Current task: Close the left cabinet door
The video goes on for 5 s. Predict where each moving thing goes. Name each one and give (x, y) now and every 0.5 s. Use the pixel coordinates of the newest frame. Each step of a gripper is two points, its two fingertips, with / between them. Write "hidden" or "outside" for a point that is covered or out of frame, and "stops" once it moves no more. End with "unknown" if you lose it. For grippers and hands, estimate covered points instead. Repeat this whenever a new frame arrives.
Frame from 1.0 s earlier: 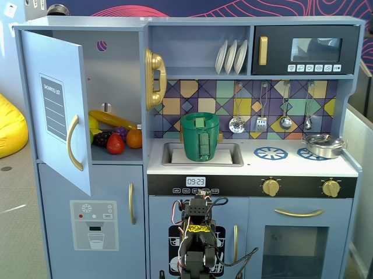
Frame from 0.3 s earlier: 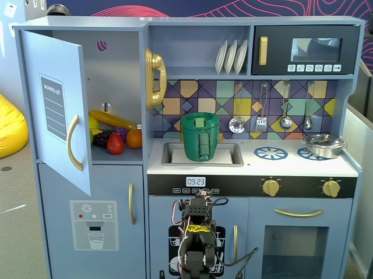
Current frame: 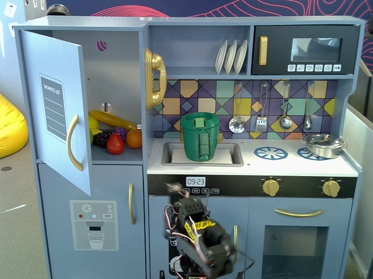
blue cabinet door with shopping list: (57, 106) (57, 106) (57, 106) (58, 106) (58, 106) (62, 105) (71, 102) (79, 99) (84, 97) stops
gripper: (180, 246)/(180, 246) (98, 226)/(98, 226) (70, 216)/(70, 216) (42, 202)/(42, 202) (34, 191)/(34, 191) (44, 184)/(44, 184) (69, 169)/(69, 169) (95, 163)/(95, 163) (117, 153)/(117, 153) (125, 152)/(125, 152) (124, 170)/(124, 170)

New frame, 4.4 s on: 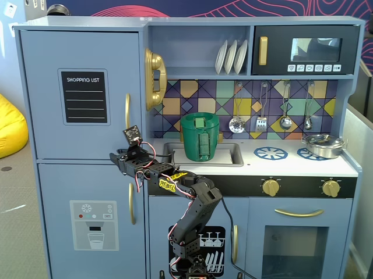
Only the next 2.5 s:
gripper: (125, 152)/(125, 152) (122, 166)/(122, 166) (152, 186)/(152, 186) (197, 228)/(197, 228) (204, 252)/(204, 252) (205, 259)/(205, 258)

